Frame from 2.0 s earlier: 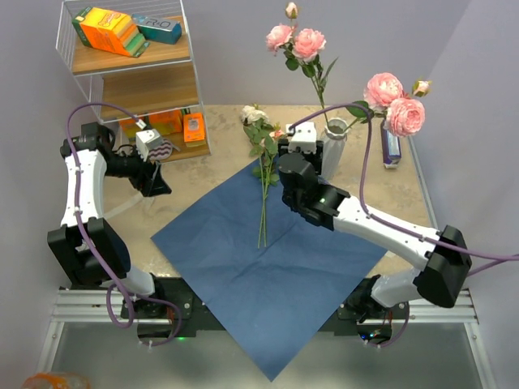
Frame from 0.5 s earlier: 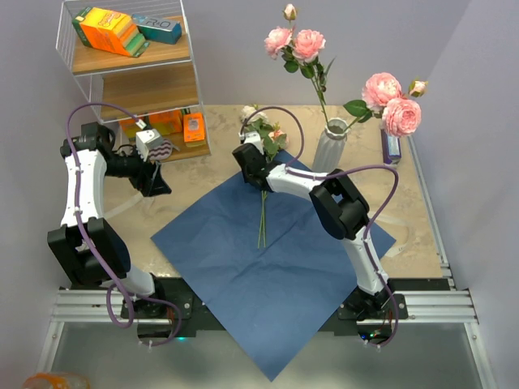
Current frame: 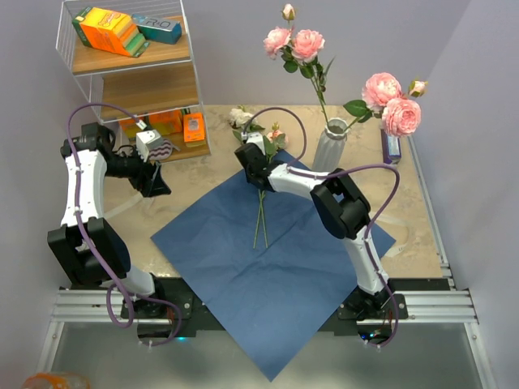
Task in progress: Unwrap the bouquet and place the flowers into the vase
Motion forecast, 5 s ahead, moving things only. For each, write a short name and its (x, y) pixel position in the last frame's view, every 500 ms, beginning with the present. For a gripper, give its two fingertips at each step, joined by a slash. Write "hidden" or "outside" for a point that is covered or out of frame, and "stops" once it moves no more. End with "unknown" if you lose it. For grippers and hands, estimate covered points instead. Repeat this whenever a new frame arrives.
cream-white rose stem: (252, 156) (243, 114) (272, 74) (318, 55) (320, 51) (333, 49) (331, 49) (336, 52) (339, 55) (345, 58) (347, 69)
robot's left gripper: (160, 177)/(171, 191) (160, 177)/(171, 191) (160, 177)/(171, 191) (160, 177)/(171, 191) (159, 175)/(170, 190) (159, 170)/(169, 183) (155, 162)/(166, 177) (155, 163)/(166, 177) (154, 163)/(165, 177) stops
robot's right gripper: (256, 173)/(257, 173) (248, 135)/(249, 135) (257, 85)/(259, 84) (316, 60)/(317, 60) (329, 41)/(330, 41) (324, 29)/(325, 29) (336, 19)/(337, 19) (331, 27)/(332, 27) (338, 36)/(339, 36) (348, 51)/(349, 51) (347, 70)/(365, 72)

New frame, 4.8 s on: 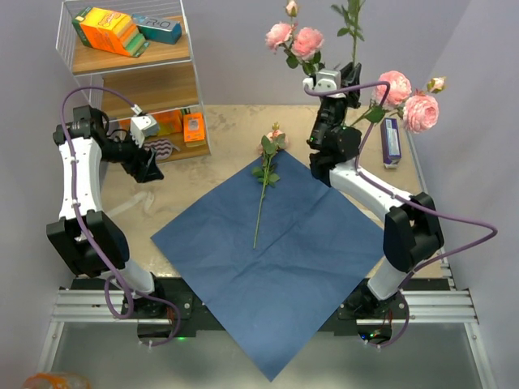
cream-white rose stem: (351, 61) (341, 82) (348, 102) (341, 104) (351, 113) (354, 115) (354, 115) (354, 115) (354, 115) (354, 115) (359, 116)
peach rose stem: (268, 171) (268, 171) (268, 171) (268, 171) (268, 171) (268, 171) (268, 171) (267, 171) (265, 165) (255, 149) (271, 80)
robot's right gripper: (352, 62)/(359, 63) (345, 85)/(374, 92) (336, 112)/(369, 122) (324, 143)/(355, 147) (303, 179)/(329, 174) (270, 198)/(292, 190) (260, 188)/(278, 188) (258, 184)/(274, 184) (260, 176)/(266, 177) (263, 175)/(264, 175) (268, 111)/(269, 111)

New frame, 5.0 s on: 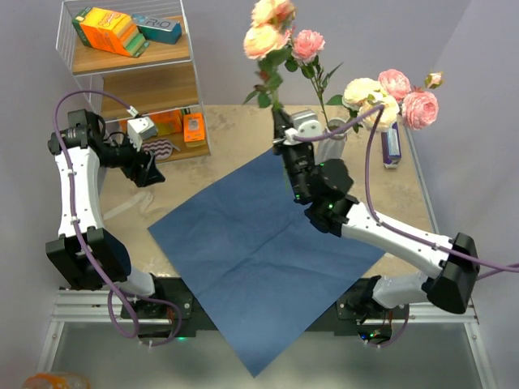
cream-white rose stem: (360, 116) (355, 109) (362, 102) (356, 106) (351, 112) (351, 112) (351, 115) (350, 121) (348, 126) (344, 116) (341, 111)
peach rose stem: (273, 73) (312, 57) (339, 55) (336, 56) (333, 57) (334, 57) (340, 64) (349, 78) (359, 92) (361, 95) (362, 96)
robot's right gripper: (274, 107)/(275, 107) (328, 62)/(329, 62) (345, 52)/(346, 52) (331, 62)/(332, 62) (336, 53)/(337, 53) (342, 41)/(343, 41) (337, 61)/(339, 62) (330, 68)/(364, 76) (295, 108)/(331, 108) (276, 118)/(308, 106) (249, 122)/(279, 104)

